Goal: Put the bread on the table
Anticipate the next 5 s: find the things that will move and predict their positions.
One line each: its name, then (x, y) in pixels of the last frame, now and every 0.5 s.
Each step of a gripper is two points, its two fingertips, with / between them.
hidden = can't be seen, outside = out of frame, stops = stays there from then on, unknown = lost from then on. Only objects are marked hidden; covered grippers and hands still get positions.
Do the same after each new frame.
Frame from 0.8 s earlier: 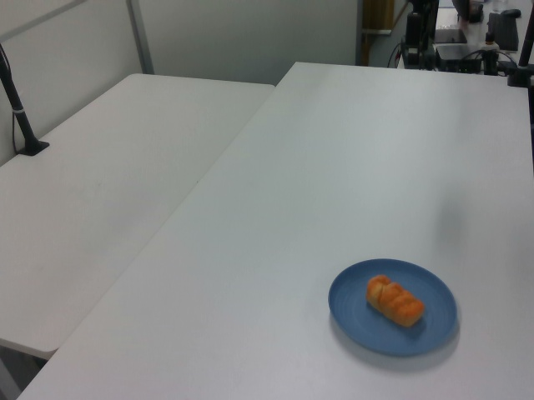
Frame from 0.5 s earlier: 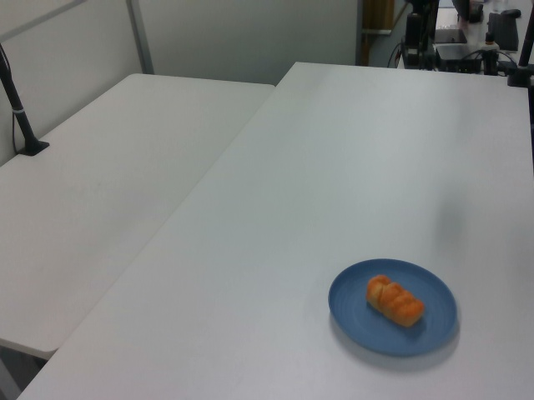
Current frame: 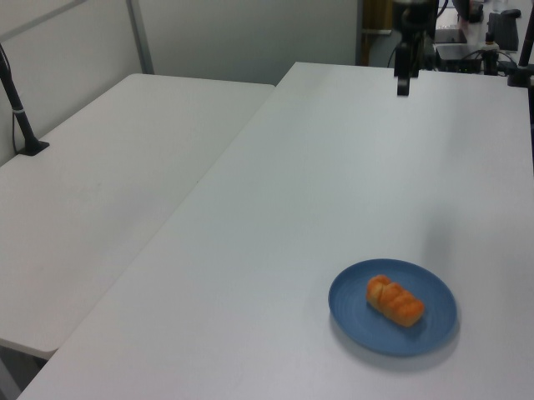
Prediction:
golden bread roll: (395, 301) (395, 301) (395, 301) (395, 301) (395, 301) (394, 303) (384, 283) (346, 239) (301, 237) (270, 252) (267, 271)
gripper: (413, 77)/(404, 94) (408, 155)/(394, 178) (416, 226)/(396, 250) (411, 267)/(389, 292) (406, 286)/(383, 312) (399, 297)/(386, 313) (390, 290)/(384, 298) (347, 240)/(342, 247) (294, 227)/(290, 234) (271, 253)/(267, 263) (272, 255)/(264, 277)

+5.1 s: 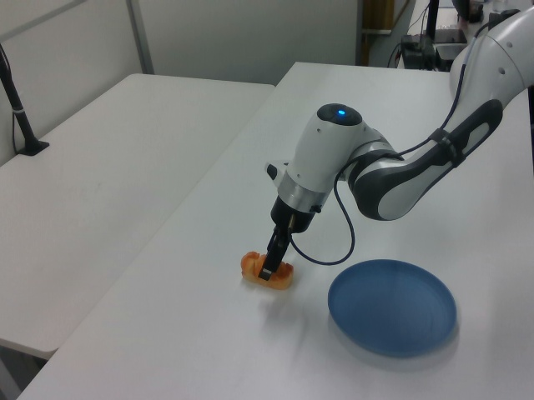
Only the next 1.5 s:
gripper: (272, 253)/(264, 277) (265, 226)/(254, 250) (301, 152)/(289, 174) (375, 87)/(371, 105)

